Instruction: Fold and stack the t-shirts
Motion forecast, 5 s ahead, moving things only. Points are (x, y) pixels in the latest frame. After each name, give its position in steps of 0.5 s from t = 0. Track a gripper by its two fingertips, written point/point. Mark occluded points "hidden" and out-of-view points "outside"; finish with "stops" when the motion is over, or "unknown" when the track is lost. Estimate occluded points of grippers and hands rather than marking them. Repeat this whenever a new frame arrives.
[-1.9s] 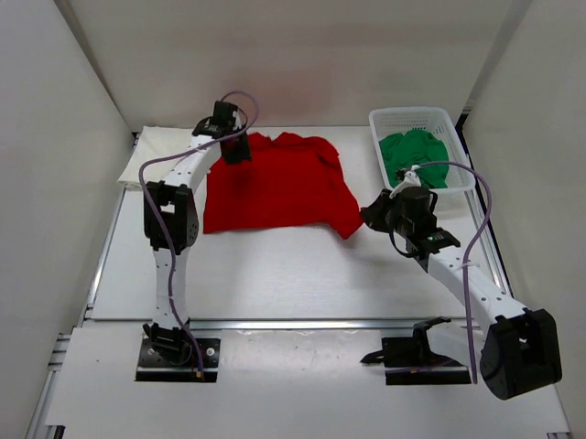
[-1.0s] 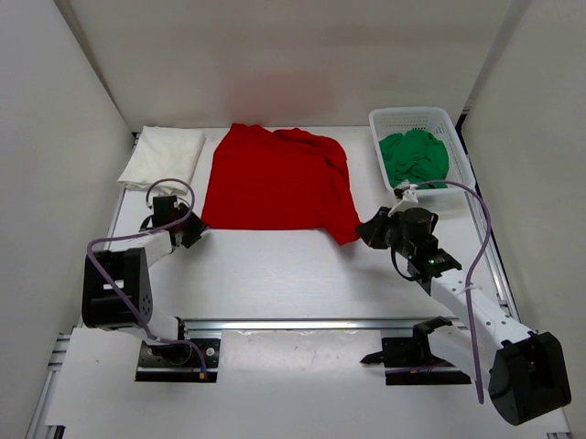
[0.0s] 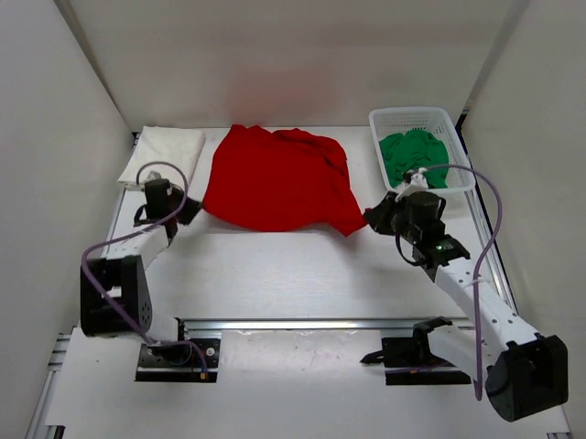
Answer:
red t-shirt: (281, 181) (294, 183) (297, 189) (298, 116) (277, 135) (289, 199) (291, 202) (291, 190) (290, 186) (290, 186) (289, 191)
robot's left gripper: (203, 203)/(203, 203) (139, 82)/(139, 82) (176, 99)/(176, 99) (156, 53)/(156, 53) (170, 147)/(170, 147) (182, 231)/(182, 231) (187, 229)/(187, 229) (185, 199)/(185, 199) (185, 205)/(188, 197) (186, 233)/(192, 222) (192, 222)/(192, 222)
robot's right gripper: (365, 213)/(365, 213) (398, 83)/(398, 83) (381, 65)/(381, 65) (406, 31)/(406, 31) (382, 146)/(382, 146) (370, 271)/(370, 271) (371, 259)/(371, 259) (369, 189)/(369, 189) (358, 164)/(362, 165) (369, 212)/(370, 213) (382, 223)/(385, 225)

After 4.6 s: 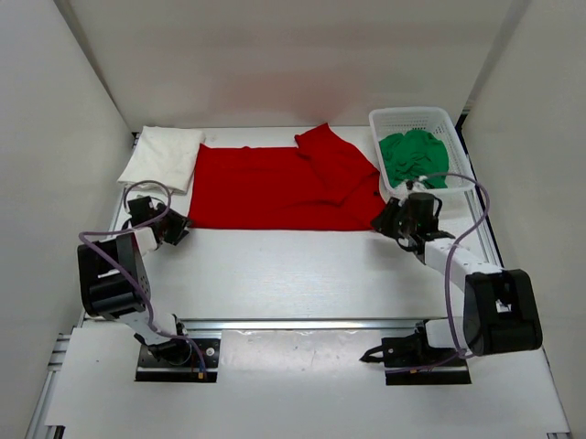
red t-shirt: (290, 186) (289, 192) (288, 198) (287, 210) (287, 218) (289, 220) (289, 220) (289, 221) (290, 227) (290, 232) (290, 232)
robot's left gripper: (186, 232)/(193, 220) (193, 220)/(193, 220) (183, 223)/(183, 223) (179, 271)/(181, 265) (171, 261)/(187, 243) (234, 241)/(244, 237) (255, 252)/(264, 250) (249, 251)/(257, 249) (244, 253)/(251, 250) (235, 262)/(244, 257) (198, 187)/(204, 182)
robot's right gripper: (372, 221)/(376, 223) (382, 222)/(383, 223) (385, 239)/(385, 239) (391, 263)/(391, 263) (386, 253)/(398, 259) (356, 248)/(356, 248) (341, 242)/(341, 242) (316, 194)/(316, 194) (342, 255)/(342, 255) (348, 258)/(349, 258) (325, 243)/(325, 243)

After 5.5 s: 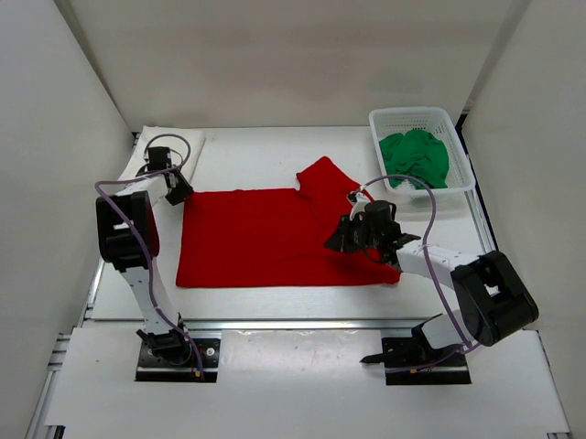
folded white t-shirt: (164, 160) (164, 160) (164, 161) (164, 161) (165, 162) (165, 163) (165, 164) (167, 170) (170, 176) stops
robot's left gripper: (183, 199)/(191, 193) (187, 195)/(190, 192) (189, 194)/(189, 194) (194, 191)/(194, 191) (193, 191)/(193, 191) (193, 193)/(193, 193) (192, 195)/(192, 195) (185, 191)/(185, 191) (181, 199)/(181, 199) (182, 199)/(182, 199) (187, 203)/(187, 203)
robot's right gripper: (325, 244)/(325, 244) (326, 229)/(326, 229) (332, 164)/(339, 164) (321, 152)/(331, 152) (329, 158)/(329, 158) (326, 159)/(331, 159) (327, 156)/(327, 156) (344, 172)/(344, 172) (370, 214)/(370, 214) (353, 217)/(359, 218) (354, 213)/(358, 214)

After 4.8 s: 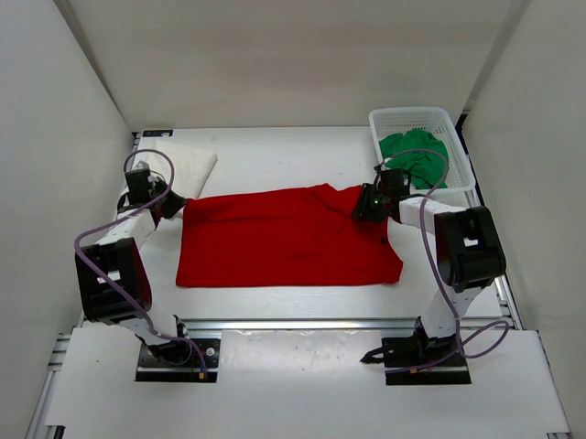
red t-shirt: (288, 238) (288, 238) (288, 239) (290, 248) (291, 253) stops
robot's left gripper: (186, 201)/(186, 201) (187, 203)/(187, 203) (186, 201)/(186, 201) (181, 216)/(181, 216) (181, 241)/(183, 230) (203, 220)/(208, 215) (235, 229)/(240, 224) (263, 239)/(268, 236) (264, 249)/(269, 247) stops
robot's right gripper: (353, 214)/(359, 215) (355, 211)/(356, 211) (360, 200)/(360, 200) (381, 243)/(381, 243) (383, 271)/(386, 272) (361, 251)/(361, 251) (385, 252)/(391, 254) (347, 247)/(351, 247) (337, 242)/(340, 242) (339, 255)/(348, 253) (343, 259)/(343, 259)

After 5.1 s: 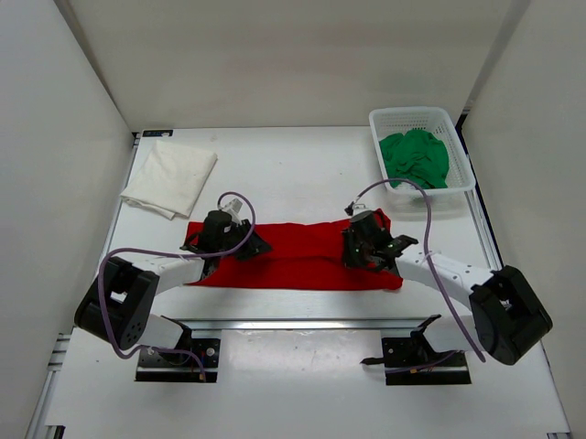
robot's left gripper: (267, 249)/(272, 247) (267, 249)/(272, 247) (269, 250)/(274, 248) (271, 249)/(275, 247) (288, 244)/(294, 242) (322, 279)/(330, 277) (326, 273)/(335, 270) (297, 273)/(308, 270) (313, 271)/(318, 269) (316, 270)/(322, 265) (318, 270)/(324, 265)
robot's right gripper: (342, 260)/(342, 260) (343, 263)/(350, 262) (338, 265)/(338, 265) (330, 275)/(333, 275) (343, 258)/(344, 258) (356, 259)/(359, 260) (356, 262)/(359, 262) (364, 268)/(367, 268) (363, 266)/(365, 267) stops

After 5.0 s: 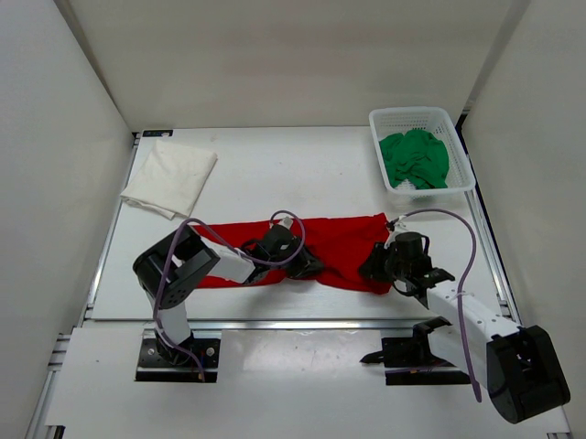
red t-shirt: (288, 253) (288, 253) (288, 253) (288, 253) (288, 254) (288, 254) (288, 255) (287, 255) (286, 255) (283, 255) (272, 245)
robot's left gripper: (319, 269)/(324, 265) (320, 264)/(324, 262) (320, 266)/(327, 261) (317, 265)/(323, 262) (319, 264)/(325, 261) (323, 264)/(323, 264) (316, 272)/(317, 271) (302, 272)/(314, 263) (232, 253)/(241, 240) (220, 253)/(231, 240) (247, 240)/(248, 240)
robot's right gripper: (359, 269)/(362, 269) (359, 268)/(362, 268) (359, 267)/(361, 268) (359, 269)/(362, 269) (359, 268)/(361, 268) (360, 269)/(362, 270) (369, 270)/(370, 270) (367, 264)/(369, 264) (357, 257)/(358, 257) (369, 250)/(370, 251) (330, 241)/(330, 241)

